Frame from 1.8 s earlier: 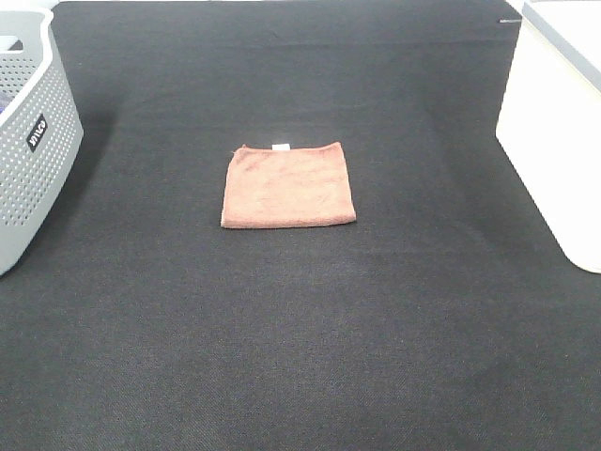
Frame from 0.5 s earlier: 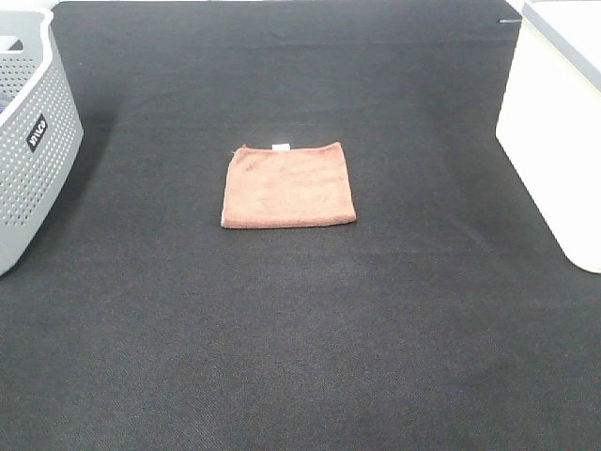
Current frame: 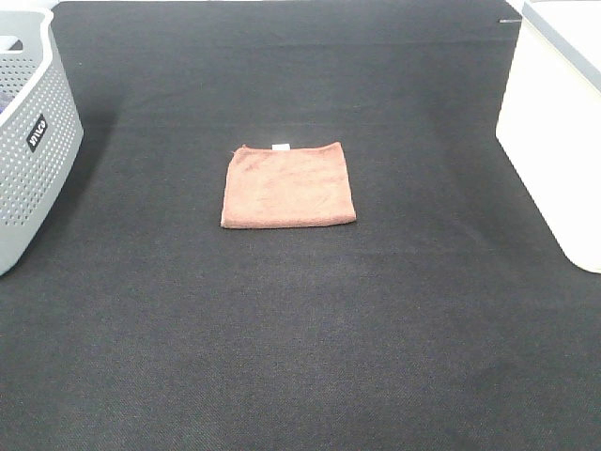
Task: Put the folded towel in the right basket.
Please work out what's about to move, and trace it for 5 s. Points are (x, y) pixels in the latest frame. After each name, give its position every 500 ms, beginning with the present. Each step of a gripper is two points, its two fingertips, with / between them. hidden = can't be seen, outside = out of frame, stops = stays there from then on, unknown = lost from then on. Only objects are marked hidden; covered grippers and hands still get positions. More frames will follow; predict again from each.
black robot gripper: outside outside outside outside outside outside outside outside (338, 93)/(396, 111) (317, 128)/(369, 147) (316, 154)/(361, 176)

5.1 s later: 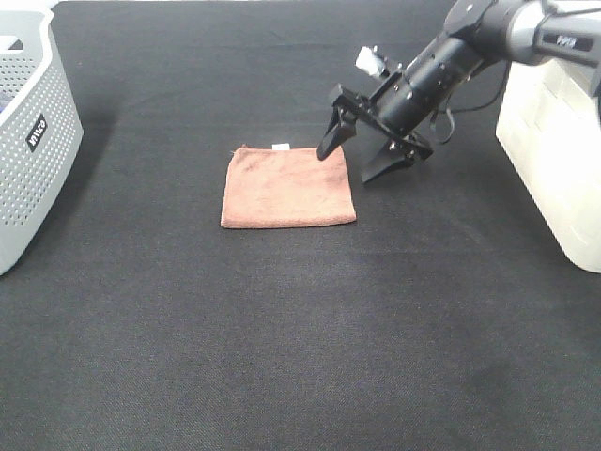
folded orange towel: (288, 187) (288, 187) (299, 171) (311, 154) (322, 137) (385, 43) (495, 19) (586, 50) (594, 54) hidden hidden
black robot gripper: (320, 159)/(363, 181) (318, 170)/(361, 191) (318, 145)/(349, 160) (318, 117)/(336, 125) (318, 88)/(324, 91) outside outside outside outside outside outside

